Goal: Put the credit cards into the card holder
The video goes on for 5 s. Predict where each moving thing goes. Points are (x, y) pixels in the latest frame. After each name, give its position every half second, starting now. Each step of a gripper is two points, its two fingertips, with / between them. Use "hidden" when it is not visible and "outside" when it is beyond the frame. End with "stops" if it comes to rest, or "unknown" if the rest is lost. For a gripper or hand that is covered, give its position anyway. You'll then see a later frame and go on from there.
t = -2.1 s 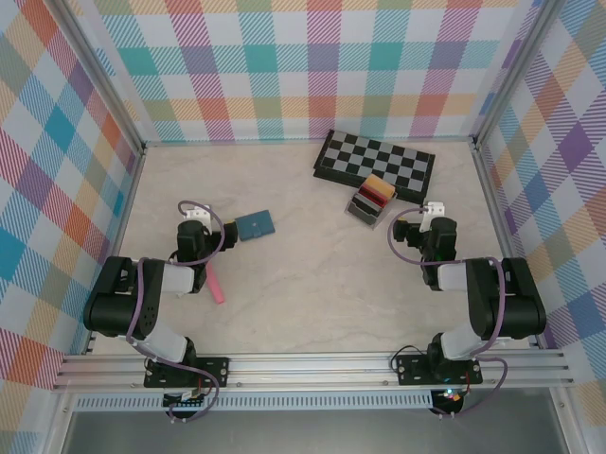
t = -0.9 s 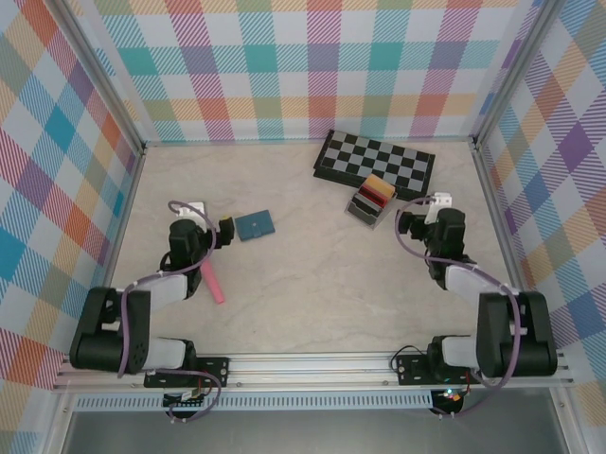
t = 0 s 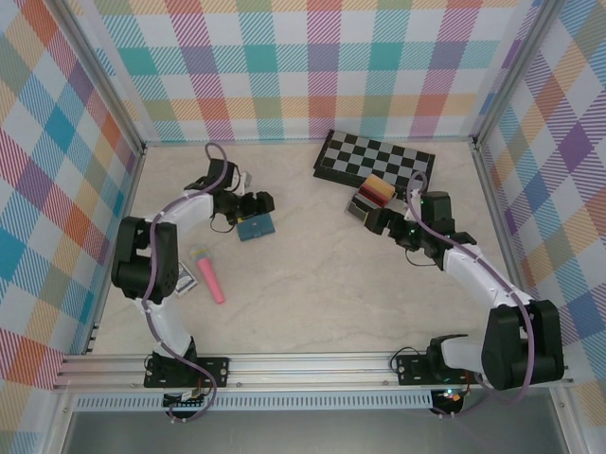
teal card holder wallet: (255, 225) (261, 230) (291, 257) (305, 268) (306, 269) (314, 274) (320, 275) (321, 274) (321, 273) stops
robot's left gripper: (250, 216)/(271, 208) (259, 230)/(281, 224) (297, 263)/(319, 251) (286, 241)/(309, 232) (294, 259)/(314, 252) (300, 279)/(315, 275) (306, 282)/(318, 278) (302, 277)/(314, 271) (300, 268)/(309, 262) (306, 265)/(310, 262) (308, 264)/(310, 262)
robot's right gripper: (366, 221)/(389, 232) (359, 231)/(383, 243) (363, 237)/(382, 249) (342, 257)/(354, 264) (335, 260)/(347, 267) (338, 262)/(349, 269) (339, 269)/(349, 273) (328, 268)/(337, 270) (327, 267)/(337, 268) (320, 269)/(331, 269) (319, 273)/(331, 270)

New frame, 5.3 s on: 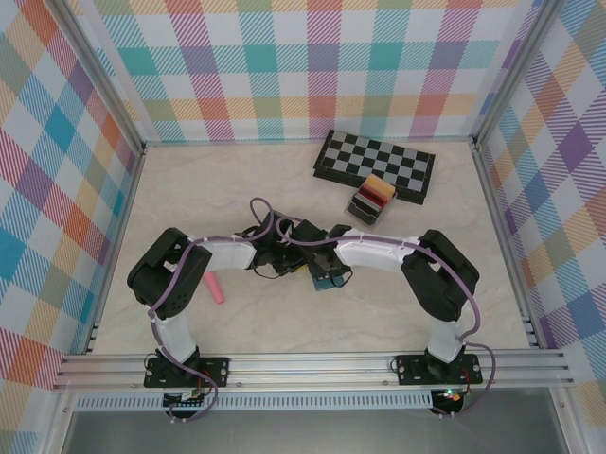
teal card holder wallet: (327, 270) (327, 270) (327, 270) (329, 273) (327, 278) (325, 282) stops
clear box of cards: (370, 201) (370, 201) (370, 201) (370, 201) (370, 201) (370, 201) (370, 201) (370, 201) (360, 204) (353, 206) (349, 208)
black credit card: (365, 206) (365, 206) (365, 206) (365, 206) (365, 206) (365, 206) (365, 206) (365, 206) (352, 205) (342, 204) (338, 207)
black credit card: (363, 211) (363, 211) (363, 211) (363, 211) (363, 211) (363, 211) (363, 211) (363, 211) (350, 208) (340, 205) (336, 208)
robot's left gripper: (308, 264)/(310, 263) (309, 264)/(309, 264) (309, 264)/(309, 264) (314, 264)/(315, 264) (317, 270)/(318, 269) (306, 266)/(315, 265) (292, 248)/(311, 246) (284, 248)/(305, 246) (280, 249)/(301, 244) (290, 234)/(309, 225) (299, 225)/(316, 215)
robot's right gripper: (324, 270)/(331, 268) (335, 257)/(336, 257) (349, 262)/(355, 262) (356, 270)/(362, 270) (367, 276)/(378, 277) (386, 227)/(407, 238) (388, 172)/(410, 186) (377, 173)/(398, 186) (361, 188)/(379, 199) (353, 198)/(373, 208) (348, 181)/(367, 192)

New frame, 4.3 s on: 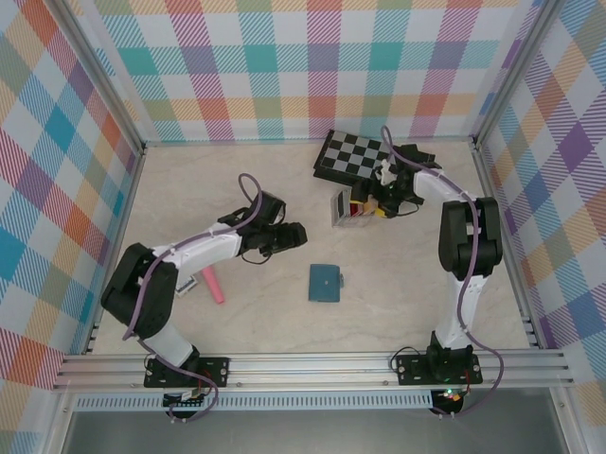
clear box of cards: (353, 206) (352, 206) (341, 215) (327, 225) (325, 228) (323, 231) (322, 233) (321, 233) (322, 233) stops
black credit card: (342, 204) (341, 204) (330, 215) (316, 228) (314, 231) (312, 233) hidden hidden hidden (315, 237) (315, 234)
black credit card: (340, 205) (339, 205) (328, 216) (315, 229) (313, 232) (311, 234) hidden hidden hidden hidden hidden
robot's left gripper: (282, 245)/(301, 239) (303, 220)/(319, 211) (288, 230)/(305, 220) (280, 247)/(297, 237) (289, 241)/(303, 230) (278, 245)/(292, 234) (244, 254)/(261, 240) (229, 258)/(247, 241) stops
robot's right gripper: (352, 201)/(370, 211) (349, 176)/(369, 187) (341, 183)/(359, 193) (318, 207)/(335, 215) (320, 209)/(335, 219) (329, 202)/(350, 204) (302, 230)/(315, 224) (308, 234)/(319, 227) (311, 230)/(319, 224) (313, 228)/(319, 224) (315, 226)/(318, 224)

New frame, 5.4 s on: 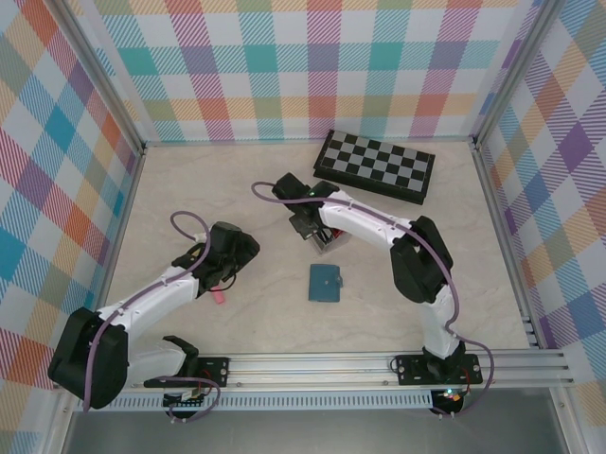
black credit card: (313, 230) (321, 210) (318, 203) (317, 199) (315, 199) (313, 199) (315, 198) (318, 197) (319, 200) (321, 202) (334, 202)
black credit card: hidden hidden (315, 201) (315, 200) (314, 200) (312, 200) (313, 201) (314, 201) (314, 204) (314, 206) (313, 213)
robot's left gripper: (232, 263)/(251, 246) (254, 251)/(271, 234) (294, 217)/(302, 199) (307, 201)/(309, 191) (309, 193)/(309, 193) (309, 193)/(309, 192) (309, 194)/(309, 192) (309, 195)/(309, 194) (308, 199)/(309, 199) (308, 201)/(308, 200) (303, 207)/(304, 207)
robot's right gripper: (314, 222)/(316, 221) (323, 207)/(323, 207) (328, 198)/(328, 198) (320, 196)/(320, 196) (318, 196)/(320, 199) (315, 197)/(318, 200) (318, 196)/(320, 199) (323, 194)/(324, 196) (325, 198)/(326, 199) (325, 199)/(326, 200) (335, 198)/(335, 198)

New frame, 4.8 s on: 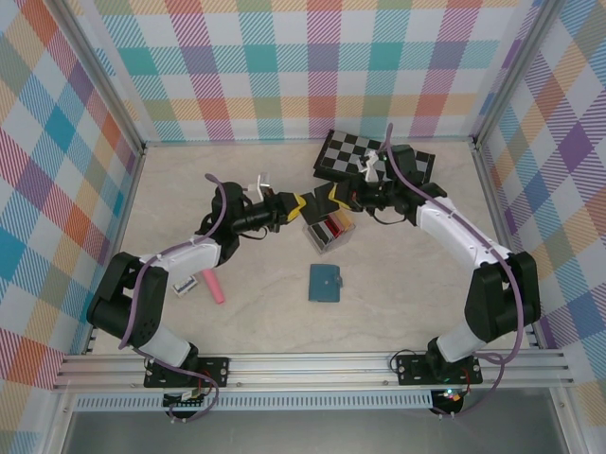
black credit card: (327, 199) (348, 209) (359, 216) (361, 219) (361, 221) (361, 221) (361, 222) (362, 223) (335, 257) (338, 274) (346, 278)
black credit card: (312, 208) (313, 222) (315, 229) (317, 231) (318, 232) (319, 232) (318, 233) (317, 232) (317, 232) (317, 232) hidden
robot's left gripper: (305, 204)/(305, 202) (299, 206)/(299, 206) (304, 230)/(304, 230) (314, 224)/(314, 224) (314, 225)/(314, 224) (311, 226)/(312, 226) (312, 226)/(314, 225) (312, 226)/(317, 223) (273, 232)/(292, 221) (252, 253)/(277, 240) (286, 254)/(315, 250)
robot's right gripper: (330, 197)/(331, 197) (351, 206)/(352, 206) (362, 212)/(364, 212) (363, 217)/(364, 217) (362, 218)/(364, 219) (362, 219)/(364, 219) (362, 220)/(365, 220) (363, 220)/(365, 221) (338, 249)/(339, 249) (337, 275)/(338, 275) (350, 276)/(352, 277)

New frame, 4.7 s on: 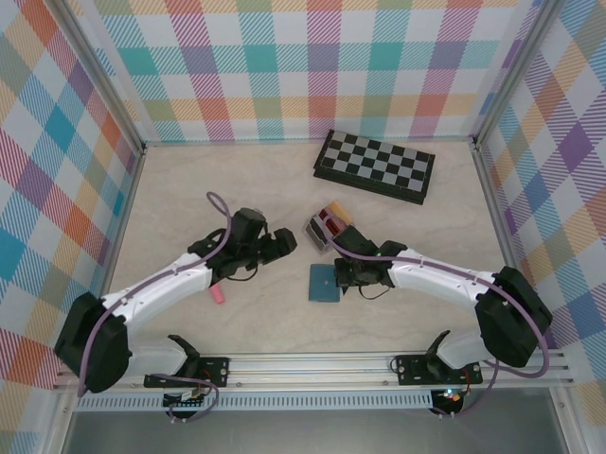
black credit card: (343, 277) (350, 279) (357, 280) (359, 281) (361, 281) (362, 280) (362, 279) (362, 279) (358, 272) (354, 270) (349, 270)
robot's left gripper: (267, 254)/(292, 243) (295, 263)/(327, 264) (305, 269)/(339, 275) (309, 276)/(342, 281) (309, 275)/(341, 279) (302, 267)/(327, 269) (292, 270)/(315, 270) (300, 266)/(320, 265) (302, 269)/(302, 269) stops
robot's right gripper: (344, 274)/(345, 274) (355, 275)/(356, 275) (361, 278)/(363, 278) (363, 278)/(364, 279) (364, 279)/(366, 280) (365, 278)/(366, 279) (366, 276)/(367, 277) (366, 276)/(367, 277) (362, 271)/(364, 272) (348, 265)/(349, 265) (350, 268)/(351, 268)

